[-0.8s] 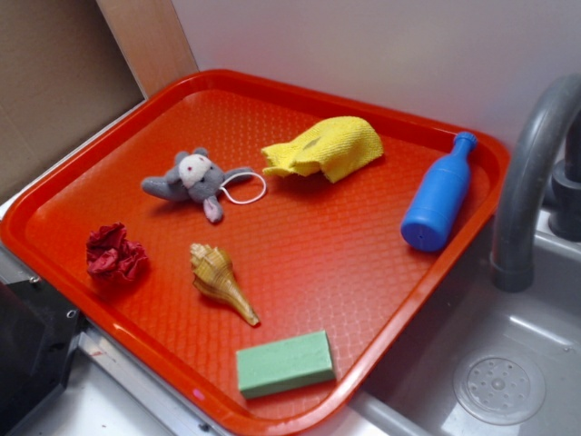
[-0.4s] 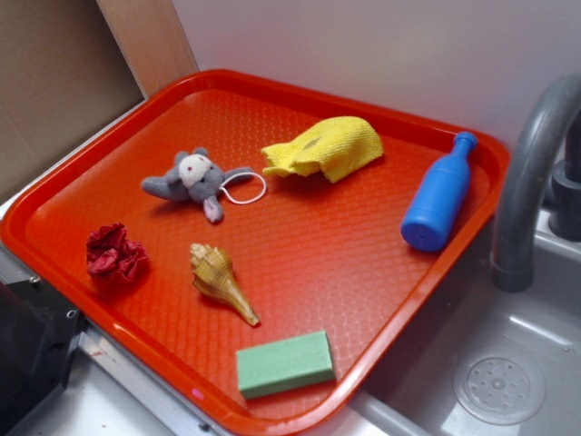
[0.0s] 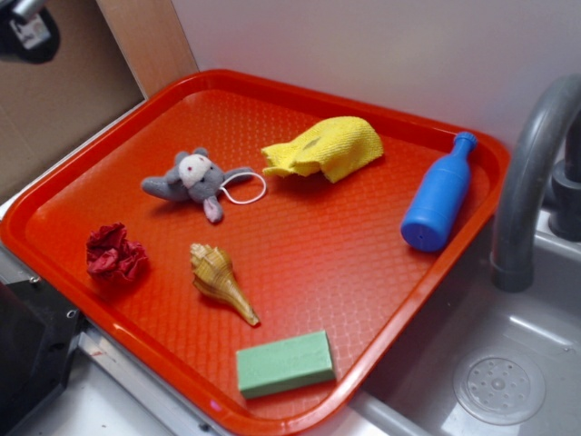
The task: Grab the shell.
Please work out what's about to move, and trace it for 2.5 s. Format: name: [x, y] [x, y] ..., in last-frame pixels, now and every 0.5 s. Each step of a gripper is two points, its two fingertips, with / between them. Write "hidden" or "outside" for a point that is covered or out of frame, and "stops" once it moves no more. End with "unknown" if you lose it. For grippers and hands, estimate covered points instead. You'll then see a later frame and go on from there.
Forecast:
robot's right gripper: outside/[41, 68] [70, 169]/[158, 165] [154, 236]/[239, 222] [171, 294]/[254, 282] [181, 317]/[257, 307] [188, 310]/[242, 305]

